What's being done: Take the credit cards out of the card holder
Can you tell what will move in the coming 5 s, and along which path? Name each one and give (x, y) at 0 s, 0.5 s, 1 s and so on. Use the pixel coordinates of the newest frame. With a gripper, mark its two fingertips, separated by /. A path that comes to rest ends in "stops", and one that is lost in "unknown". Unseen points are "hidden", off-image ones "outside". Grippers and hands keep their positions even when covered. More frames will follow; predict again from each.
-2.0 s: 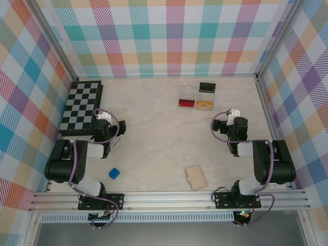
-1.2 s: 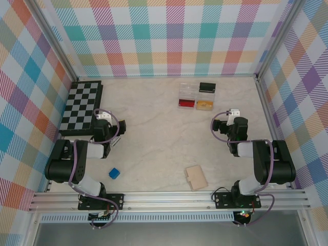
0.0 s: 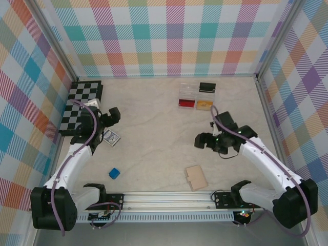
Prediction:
tan card holder: (196, 178) (196, 178) (191, 166) (186, 154) (186, 153) (185, 153) (184, 152) (183, 152) (174, 147) (145, 135) (152, 145)
robot's left gripper: (98, 116)/(115, 110) (96, 118)/(113, 111) (102, 122)/(116, 112) (118, 125)/(131, 116) (149, 140)/(160, 134) (170, 149)/(178, 144) (172, 153)/(179, 149) (175, 153)/(180, 149) (171, 147)/(172, 146) (143, 133)/(145, 133) (148, 139)/(158, 142)
robot's right gripper: (197, 144)/(212, 148) (184, 169)/(199, 170) (183, 168)/(199, 170) (173, 145)/(188, 146) (186, 146)/(198, 149) (188, 150)/(195, 152) (188, 151)/(192, 153) (186, 152)/(190, 153) (187, 147)/(194, 149) (192, 139)/(201, 141) (193, 139)/(203, 142)

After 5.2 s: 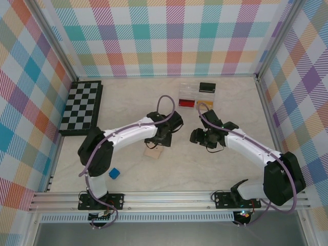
tan card holder: (154, 149) (154, 149) (154, 149) (155, 149) (156, 148) (159, 147) stops
robot's left gripper: (150, 139)/(164, 142) (136, 146)/(152, 141) (143, 146)/(151, 143) (148, 149)/(154, 147) (147, 148)/(153, 146) (152, 150)/(155, 148) (152, 149)/(154, 148) (144, 148)/(148, 145) (144, 147)/(148, 144) (145, 149)/(149, 145) (150, 146)/(153, 143)
robot's right gripper: (193, 139)/(203, 143) (181, 144)/(190, 146) (170, 146)/(178, 148) (170, 146)/(177, 147) (167, 145)/(174, 146) (165, 145)/(171, 145) (163, 143)/(168, 143) (159, 145)/(166, 143) (159, 145)/(166, 144) stops

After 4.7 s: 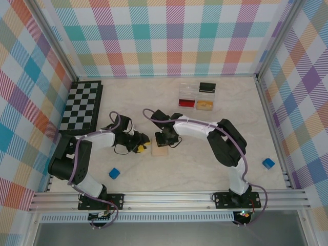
tan card holder: (159, 147) (159, 147) (159, 146) (159, 146) (163, 143) (169, 139) (173, 135) (169, 138) (171, 139) (174, 139) (174, 140)
robot's left gripper: (146, 148)/(150, 143) (154, 146)/(156, 144) (153, 148)/(155, 146) (153, 148)/(155, 146) (152, 148)/(154, 146) (147, 148)/(153, 144) (139, 142)/(152, 133) (139, 143)/(153, 134) (156, 144)/(165, 138) (162, 144)/(169, 139) (166, 143)/(172, 139)
robot's right gripper: (161, 144)/(165, 144) (161, 144)/(166, 144) (164, 144)/(171, 144) (169, 144)/(175, 144) (172, 145)/(177, 145) (173, 144)/(173, 144) (172, 131)/(172, 131) (175, 131)/(175, 131) (193, 138)/(193, 138) stops

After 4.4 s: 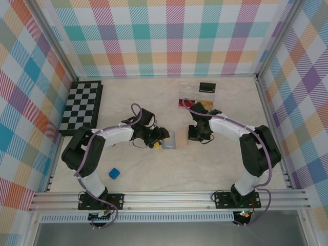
robot's left gripper: (161, 144)/(169, 139) (165, 144)/(171, 139) (174, 142)/(180, 138) (178, 141)/(184, 138) (178, 141)/(183, 139) (178, 142)/(180, 141) (166, 136)/(172, 133) (156, 142)/(164, 138) (159, 143)/(165, 140) (161, 143)/(165, 141) (166, 140)/(170, 138)
robot's right gripper: (193, 139)/(194, 139) (193, 139)/(193, 139) (190, 140)/(191, 140) (192, 142)/(194, 142) (191, 134)/(194, 135) (185, 139)/(185, 139) stops

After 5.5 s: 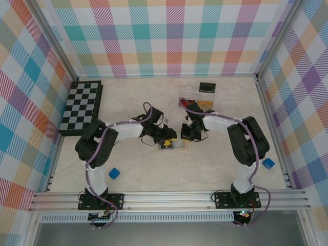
tan card holder: (172, 141) (173, 141) (173, 141) (173, 142) (172, 142) (171, 143) (169, 144) (168, 146) stops
robot's left gripper: (173, 142)/(177, 140) (176, 139)/(180, 136) (171, 131)/(176, 127) (152, 135)/(158, 131) (153, 140)/(158, 137) (151, 145)/(155, 142) (154, 145)/(158, 142) (154, 146)/(157, 145) (154, 148)/(156, 146) stops
robot's right gripper: (182, 139)/(183, 139) (185, 136)/(186, 137) (183, 133)/(186, 134) (172, 139)/(175, 139) (169, 137)/(172, 138) (163, 143)/(166, 143) (166, 143)/(169, 143) (164, 143)/(167, 144) stops

